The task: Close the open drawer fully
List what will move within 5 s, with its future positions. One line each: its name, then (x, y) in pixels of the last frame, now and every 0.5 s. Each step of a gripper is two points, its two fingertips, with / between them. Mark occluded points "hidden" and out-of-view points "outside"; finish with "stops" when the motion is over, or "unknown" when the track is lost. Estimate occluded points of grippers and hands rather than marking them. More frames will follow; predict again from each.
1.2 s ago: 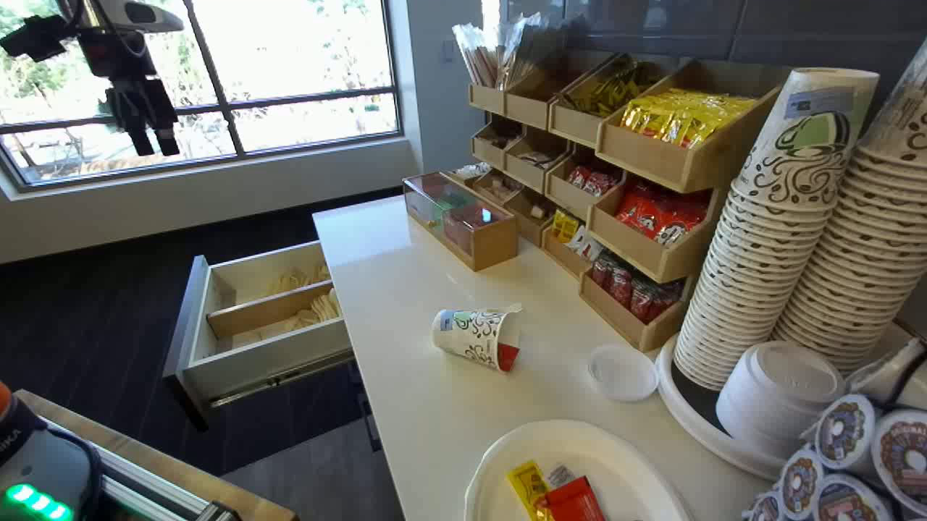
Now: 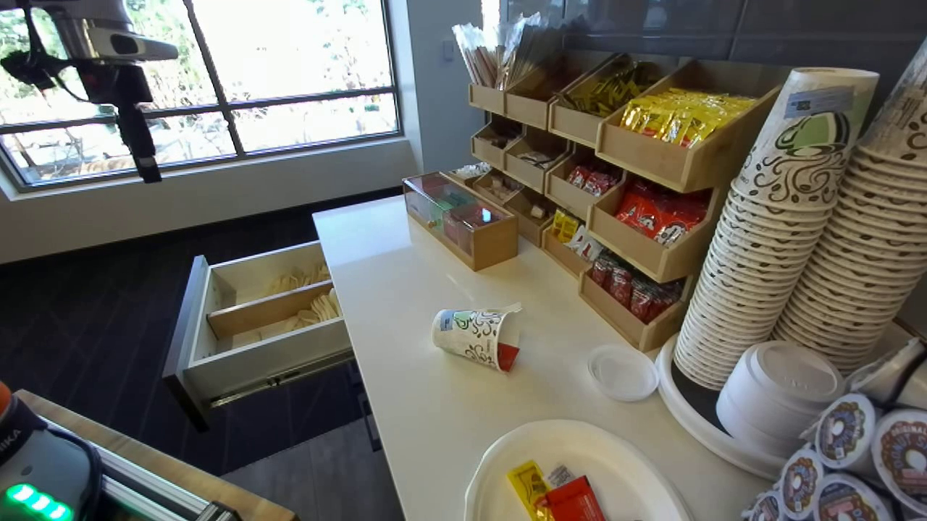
white drawer with dark front: (269, 321) (269, 321) (269, 321) (269, 321) (269, 321) (269, 321) (272, 321) (287, 317) (326, 306) (357, 298) (371, 294)
gripper: (158, 182)/(152, 177) (149, 241)/(160, 222) (150, 281)/(171, 258) (152, 295)/(172, 271) (149, 298)/(165, 275) (151, 312)/(162, 288) (170, 321)/(173, 312) (197, 316)/(197, 316) (249, 297)/(249, 297) (281, 277)/(280, 277) (301, 288)/(301, 288)

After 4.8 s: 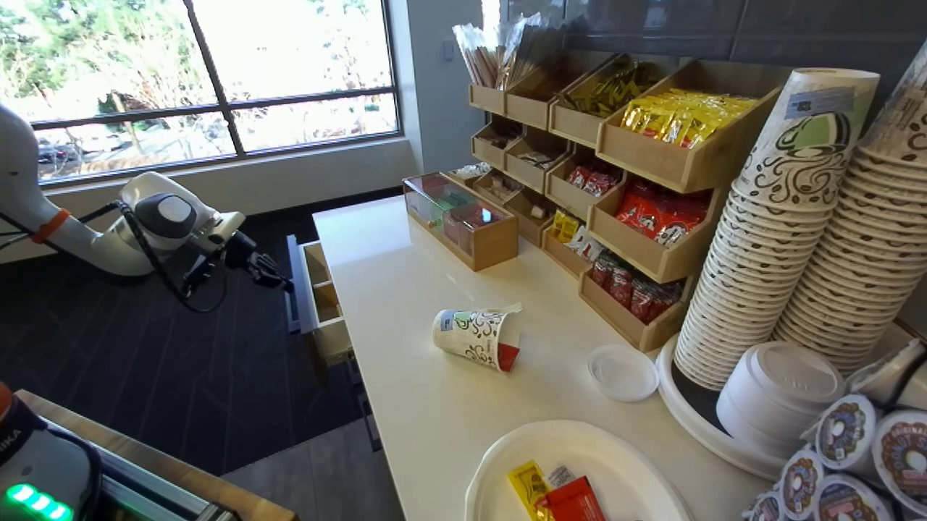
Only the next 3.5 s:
white drawer with dark front: (366, 295) (377, 293) (387, 289) (402, 285) stops
gripper: (293, 288)/(293, 288) (306, 289)/(306, 289) (314, 287)/(314, 287) (335, 283)/(335, 283) (332, 286)/(332, 286) (296, 283)/(296, 282) (286, 271)/(282, 264) (299, 273)/(282, 256)

